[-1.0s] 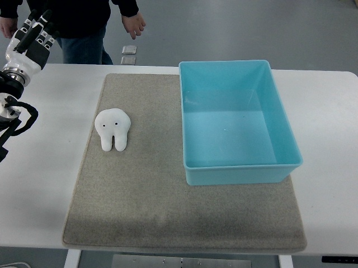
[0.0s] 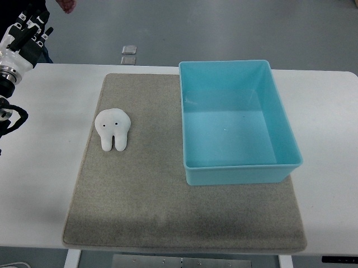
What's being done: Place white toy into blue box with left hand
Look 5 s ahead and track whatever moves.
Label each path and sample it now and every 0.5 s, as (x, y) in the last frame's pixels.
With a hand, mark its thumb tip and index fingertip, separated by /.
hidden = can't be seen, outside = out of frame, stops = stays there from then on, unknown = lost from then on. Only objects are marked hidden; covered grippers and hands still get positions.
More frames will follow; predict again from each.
black and white robot hand: (36, 27)/(46, 12) (62, 30)/(58, 6) (88, 33)/(70, 1) (103, 50)/(90, 9) (109, 81)/(113, 35) (109, 107)/(124, 63) (109, 121)/(128, 79) (108, 128)/(130, 90) (108, 134)/(131, 100) (114, 138)/(135, 110) (121, 133)/(129, 122)
human hand on the right: (63, 9)/(68, 13) outside outside outside outside outside outside outside outside (0, 27)/(3, 33) outside

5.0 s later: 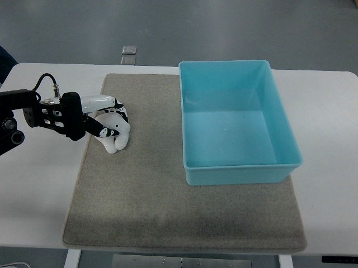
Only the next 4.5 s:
white tooth-shaped plush toy: (112, 131) (151, 129) (189, 128) (223, 126) (233, 128) (224, 137) stops
black and white robot hand: (119, 133)/(128, 122) (158, 132)/(167, 121) (196, 131)/(206, 120) (224, 130)/(238, 111) (210, 113)/(232, 68) (184, 35)/(168, 1) (132, 33)/(126, 6) (79, 31)/(83, 11) (48, 32)/(57, 16) (45, 34)/(54, 18)

